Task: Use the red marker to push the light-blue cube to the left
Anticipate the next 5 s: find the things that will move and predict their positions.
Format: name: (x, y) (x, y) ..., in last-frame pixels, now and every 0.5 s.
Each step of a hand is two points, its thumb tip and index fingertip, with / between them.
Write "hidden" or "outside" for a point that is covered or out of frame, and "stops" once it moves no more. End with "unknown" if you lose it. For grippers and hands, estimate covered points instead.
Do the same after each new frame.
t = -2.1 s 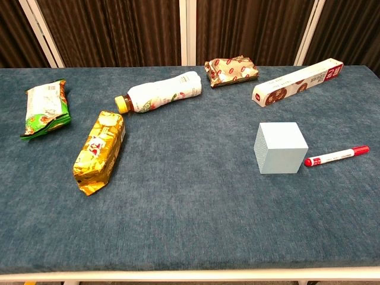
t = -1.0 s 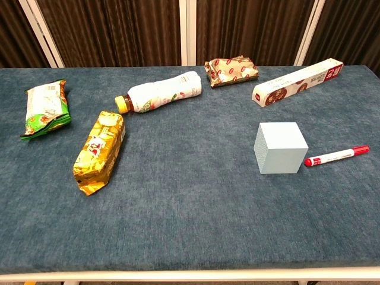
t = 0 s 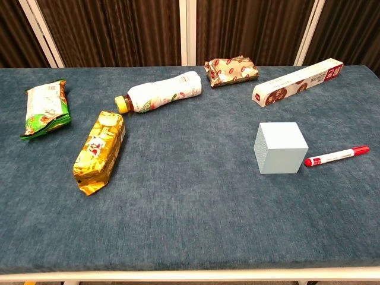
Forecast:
five-fingered robot hand: outside (379, 139)/(375, 123) (368, 150)/(359, 132) (359, 152)/(355, 138) (354, 157)/(352, 143) (351, 159)/(352, 147) (349, 160)/(350, 150) stops

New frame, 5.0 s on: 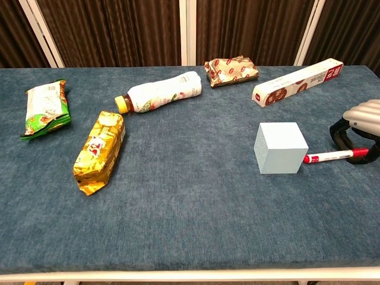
red and white marker: (336, 156) (337, 149) (350, 142) (345, 150) (312, 148) (319, 146) (293, 149) (265, 148) (254, 150) (219, 150) (276, 138)
light-blue cube: (280, 148) (280, 148) (280, 148) (280, 148) (259, 148) (253, 150) (240, 151) (208, 154) (189, 156) (151, 159) (150, 160)
five-fingered robot hand: (347, 160)/(351, 149) (349, 155)/(355, 144) (366, 148)/(372, 137) (360, 156)/(366, 144) (325, 153)/(332, 142) (336, 152)/(343, 140) (307, 154)/(314, 142) (284, 153)/(291, 140) (273, 155)/(280, 142) (238, 155)/(245, 142) (296, 144)/(303, 131)

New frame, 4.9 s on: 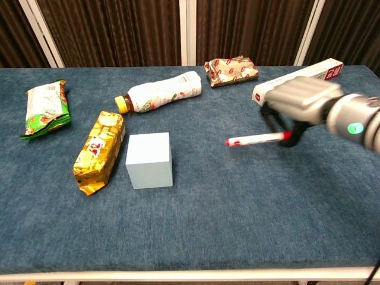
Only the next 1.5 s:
red and white marker: (259, 139) (344, 137) (352, 159) (355, 168)
five-fingered robot hand: (280, 144)/(286, 131) (363, 144)/(373, 131) outside outside

